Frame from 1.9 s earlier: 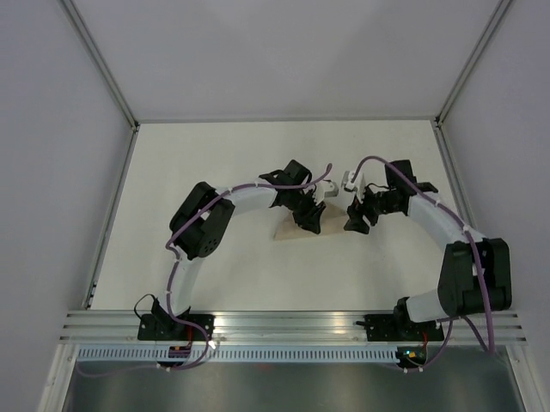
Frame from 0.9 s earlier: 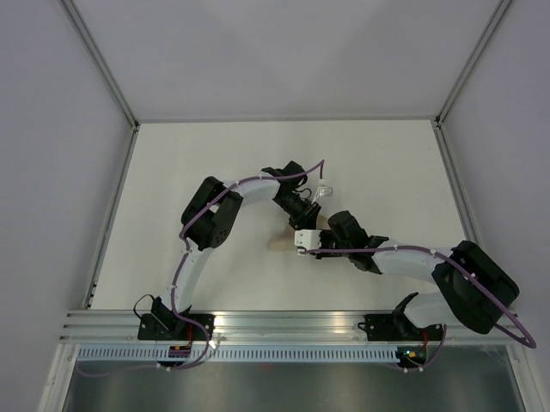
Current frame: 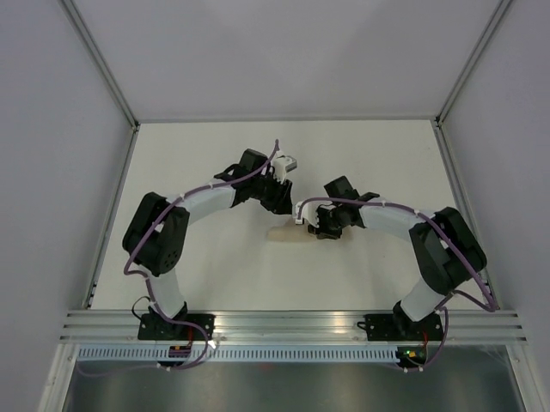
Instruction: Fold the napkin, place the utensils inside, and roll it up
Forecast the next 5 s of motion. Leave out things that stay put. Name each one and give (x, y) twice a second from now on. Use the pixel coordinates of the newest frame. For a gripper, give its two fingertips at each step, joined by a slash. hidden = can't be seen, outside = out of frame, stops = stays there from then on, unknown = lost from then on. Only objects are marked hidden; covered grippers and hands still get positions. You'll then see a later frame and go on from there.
robot's left gripper: (288, 207)/(294, 212) (280, 220)/(288, 228) (309, 224)/(314, 236) (310, 225)/(313, 233) (314, 231)/(315, 235) (316, 230)/(317, 234) (315, 229)/(316, 232) (315, 239)/(316, 240) (314, 239)/(316, 241) (306, 229)/(309, 232) (277, 194)/(284, 199)
robot's right gripper: (318, 237)/(318, 232) (318, 234)/(317, 231) (318, 233)/(317, 231) (318, 233)/(317, 231) (319, 234)/(320, 226) (332, 207)/(334, 198) (343, 224)/(349, 206) (321, 243)/(325, 221) (321, 240)/(321, 234) stops

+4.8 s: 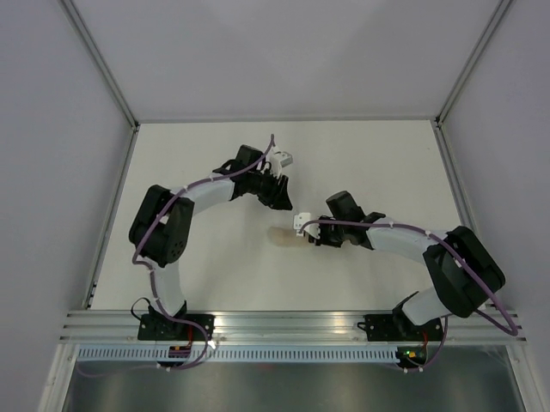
beige napkin: (308, 237) (313, 230) (314, 228) (314, 228) (314, 227) (314, 226) (314, 225) (313, 225) (313, 228) (312, 231) (310, 227)
robot's left gripper: (287, 203)/(292, 208) (274, 199)/(283, 205) (302, 221)/(309, 233) (310, 223)/(314, 236) (314, 226)/(315, 232) (315, 226)/(316, 231) (315, 224)/(316, 229) (314, 225)/(315, 228) (316, 228)/(317, 230) (315, 232)/(317, 235) (312, 222)/(315, 226)
robot's right gripper: (318, 241)/(318, 235) (318, 233)/(318, 229) (318, 232)/(318, 229) (318, 231)/(318, 229) (319, 233)/(319, 227) (320, 228)/(322, 220) (334, 204)/(339, 193) (342, 217)/(350, 200) (325, 241)/(329, 219) (319, 242)/(321, 224) (317, 234)/(318, 227)

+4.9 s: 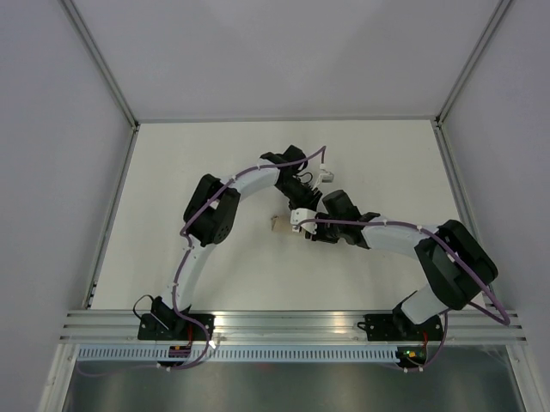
beige napkin: (310, 228) (305, 218) (296, 207) (287, 198) (281, 192) stops
robot's left gripper: (312, 223)/(315, 227) (299, 175)/(304, 179) (272, 175)/(280, 177) (267, 183)/(276, 183) (261, 188)/(271, 188) (262, 184)/(271, 183) (264, 182)/(273, 181) stops
robot's right gripper: (317, 235)/(318, 227) (311, 229)/(313, 222) (299, 210)/(303, 206) (285, 204)/(289, 202) (276, 199)/(280, 199) (270, 197)/(278, 197) (269, 197)/(279, 196) (271, 199)/(281, 198) (276, 198)/(286, 197) (279, 197)/(290, 197) (280, 193)/(292, 192)

